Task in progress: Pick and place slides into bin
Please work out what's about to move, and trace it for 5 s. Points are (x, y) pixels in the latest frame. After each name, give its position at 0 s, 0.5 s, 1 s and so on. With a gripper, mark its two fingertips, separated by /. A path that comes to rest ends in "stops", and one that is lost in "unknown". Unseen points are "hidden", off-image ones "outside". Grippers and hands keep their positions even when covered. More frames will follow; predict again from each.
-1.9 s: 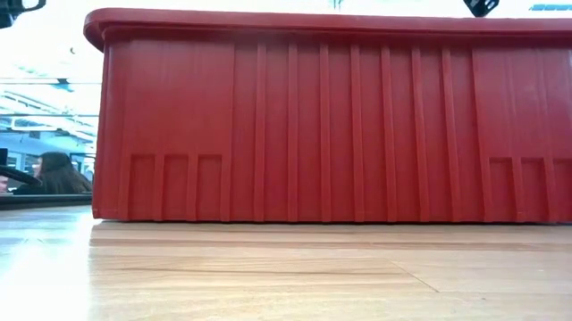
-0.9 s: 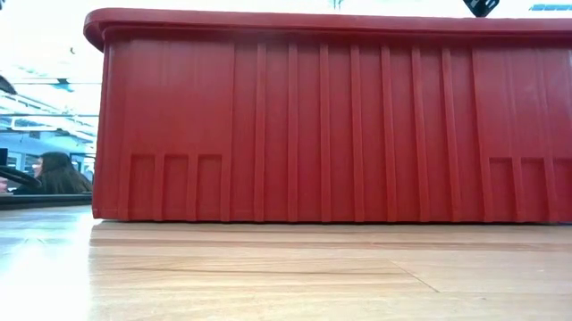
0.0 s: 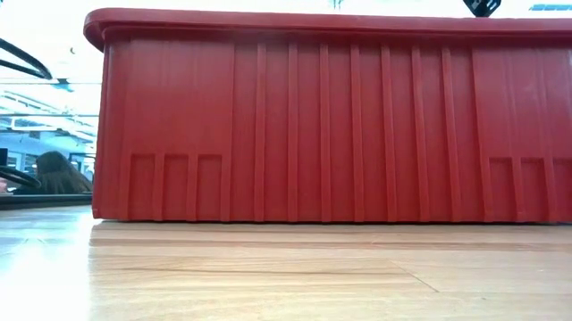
left gripper: outside outside (9, 40)/(31, 40) (86, 47)/(109, 47) (164, 54)/(186, 54) (228, 88)/(250, 88) (237, 131)/(259, 131) (233, 145)/(256, 145) (229, 147)/(262, 145) (225, 144)/(276, 139) (231, 135)/(285, 130)

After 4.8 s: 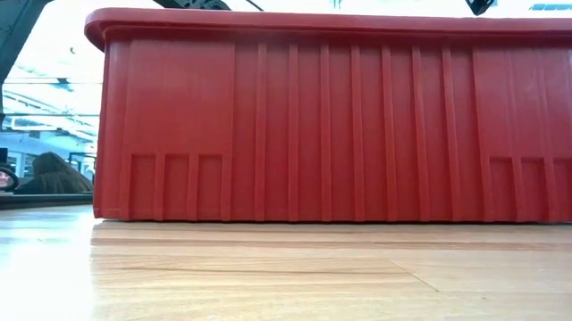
left gripper: (228, 138)/(282, 134) (236, 130)/(290, 125) (241, 120)/(295, 116) (241, 114)/(295, 109) (241, 120)/(295, 116) (238, 113)/(291, 109) (232, 103)/(286, 98) outside outside outside (161, 40)/(183, 27)

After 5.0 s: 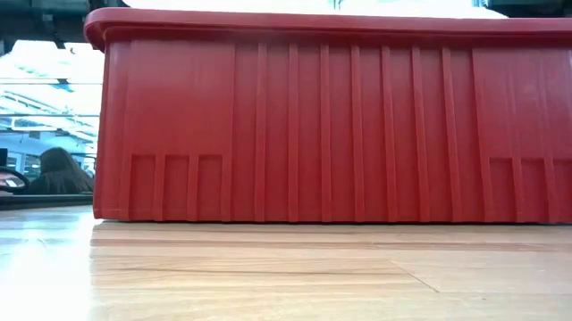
left gripper: (161, 40)/(183, 27) (154, 51)/(177, 38) (147, 62)/(170, 49) (147, 74)/(170, 61) stops
right gripper: (484, 6)/(489, 4) (479, 7)/(484, 4) (475, 7)/(480, 4) (466, 17)/(471, 13) stops

